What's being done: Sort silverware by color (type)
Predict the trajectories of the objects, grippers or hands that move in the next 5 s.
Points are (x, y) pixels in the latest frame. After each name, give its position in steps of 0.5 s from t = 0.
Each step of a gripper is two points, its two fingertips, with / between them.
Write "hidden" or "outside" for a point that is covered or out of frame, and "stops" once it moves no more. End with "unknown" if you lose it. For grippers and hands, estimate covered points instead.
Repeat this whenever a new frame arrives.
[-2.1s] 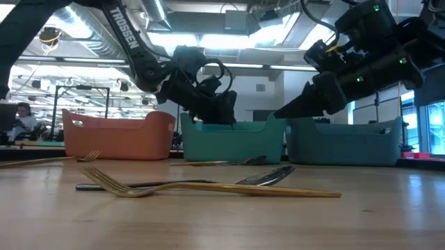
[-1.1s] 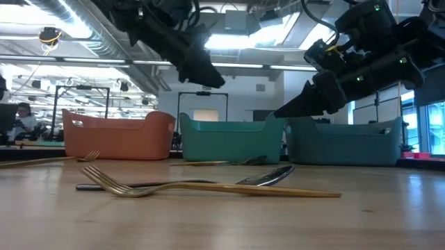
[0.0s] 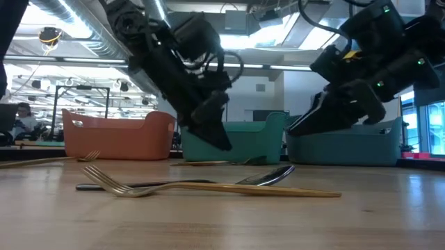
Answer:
silver spoon: (227, 162) (227, 162) (227, 162) (231, 162) (235, 160) (236, 139) (229, 87) (227, 89) (226, 94) (225, 114) hidden
robot's left gripper: (224, 148)/(229, 149) (229, 160)/(234, 162) (229, 163)/(234, 164) (228, 166)/(231, 167) (227, 169)/(227, 169) (230, 139)/(230, 139) (222, 77)/(222, 77) (218, 83)/(218, 83) (223, 97)/(223, 97) (220, 121)/(221, 121) (219, 126)/(220, 127)
robot's right gripper: (292, 134)/(289, 133) (296, 151)/(294, 149) (296, 152)/(294, 149) (295, 151)/(293, 148) (294, 149)/(292, 146) (293, 148)/(291, 145) (292, 145)/(290, 143) (290, 143)/(289, 142) (291, 144)/(289, 142) (285, 134)/(284, 133) (284, 132)/(283, 131)

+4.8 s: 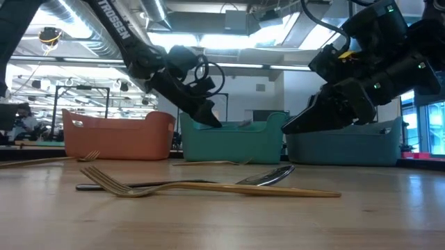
silver spoon: (188, 181) (188, 181) (188, 181) (188, 181) (188, 181) (191, 180) (212, 118) (230, 78) (231, 94) (226, 118) hidden
robot's left gripper: (220, 126)/(221, 126) (219, 115)/(222, 116) (225, 81)/(225, 78) (204, 125)/(199, 121) (201, 169)/(195, 170) (196, 188)/(192, 191) (215, 128)/(214, 128) (240, 63)/(240, 63) (242, 96)/(242, 96) (230, 120)/(230, 120) (228, 126)/(229, 126)
robot's right gripper: (284, 132)/(283, 131) (284, 133)/(283, 132) (281, 121)/(278, 123) (304, 94)/(296, 98) (358, 73)/(346, 83) (360, 108)/(349, 115) (358, 114)/(347, 118) (313, 128)/(311, 126) (291, 164)/(290, 159) (281, 164)/(280, 161) (279, 165)/(279, 162)

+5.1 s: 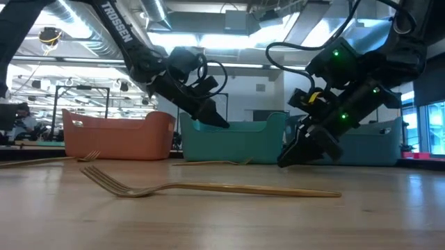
robot's left gripper: (227, 125)/(229, 126) (219, 90)/(221, 90) (172, 101)/(173, 98) (47, 104)/(46, 97) outside outside outside outside outside outside outside
robot's right gripper: (279, 165)/(279, 162) (276, 162)/(275, 160) (276, 150)/(271, 147) (297, 116)/(284, 116) (322, 100)/(304, 103) (327, 98)/(309, 101) (321, 103)/(305, 104) (322, 106)/(306, 107) stops

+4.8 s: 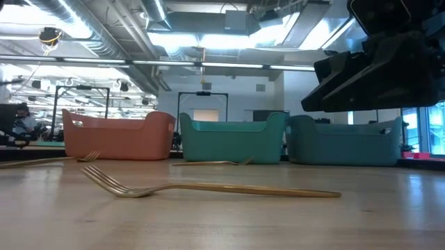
silver spoon: (3, 83) (39, 65) (142, 70) (212, 69) (231, 80) (233, 111) (233, 133) hidden hidden hidden hidden
robot's left gripper: outside (32, 70)/(32, 70) (155, 67)/(155, 67) (214, 68)/(214, 68) (235, 71)/(236, 72) (229, 125)/(229, 125) (226, 137)/(227, 138) (223, 98)/(226, 99) (202, 120)/(205, 119) (212, 152)/(217, 152) (213, 165)/(217, 166)
robot's right gripper: (323, 107)/(306, 108) (324, 122)/(309, 121) (343, 170)/(330, 165) (328, 171)/(317, 165) (297, 162)/(292, 157) (295, 161)/(290, 157) (295, 162)/(290, 157) (298, 166)/(294, 162) stops

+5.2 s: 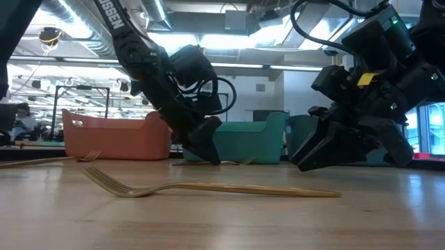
gold fork: (213, 162) (199, 133) (185, 104) (171, 91) (156, 105) (141, 118) (132, 126) hidden hidden hidden hidden
robot's left gripper: (214, 166)/(215, 166) (214, 165)/(215, 165) (200, 111)/(201, 111) (164, 83)/(164, 84) (137, 91)/(138, 91) (136, 113)/(137, 114) (135, 129)/(136, 129) (132, 123)/(135, 125) (118, 115)/(122, 114) (74, 137)/(81, 136) (66, 154)/(73, 155)
robot's right gripper: (299, 168)/(294, 163) (297, 165)/(292, 160) (296, 164)/(292, 159) (294, 162)/(290, 157) (291, 158)/(287, 153) (289, 155)/(286, 150) (289, 155)/(286, 150) (290, 156)/(286, 152) (292, 157)/(287, 153) (290, 154)/(285, 149) (287, 150)/(283, 145)

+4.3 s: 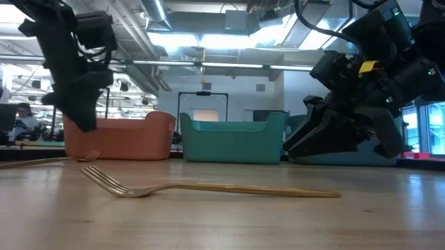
gold fork: (46, 160) (46, 160) (46, 160) (49, 157) (63, 141) (107, 95) (117, 107) (122, 114) hidden hidden hidden
robot's left gripper: (88, 131)/(94, 129) (65, 148)/(73, 148) (63, 162)/(70, 163) (69, 162)/(69, 163) (88, 140)/(88, 140) (126, 92)/(126, 92) (130, 95)/(130, 96) (130, 122)/(130, 123) (129, 123)/(129, 125) (144, 90)/(145, 90) (168, 73)/(166, 70)
robot's right gripper: (290, 154)/(285, 149) (287, 150)/(283, 146) (287, 150)/(282, 145) (282, 144)/(279, 139) stops

